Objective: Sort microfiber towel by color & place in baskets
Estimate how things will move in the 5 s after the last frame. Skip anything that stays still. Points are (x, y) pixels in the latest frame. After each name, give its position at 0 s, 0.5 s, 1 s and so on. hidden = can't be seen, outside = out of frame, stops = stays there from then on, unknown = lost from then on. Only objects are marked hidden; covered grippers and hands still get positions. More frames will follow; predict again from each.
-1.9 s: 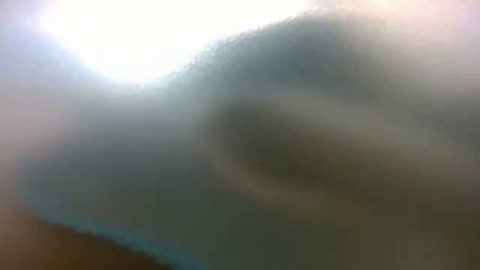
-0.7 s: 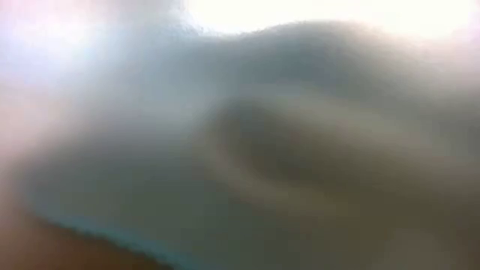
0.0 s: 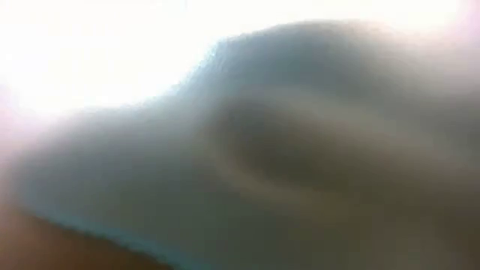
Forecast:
teal microfiber towel: (263, 157) (263, 157) (263, 157) (270, 159) (289, 163) (307, 165) stops

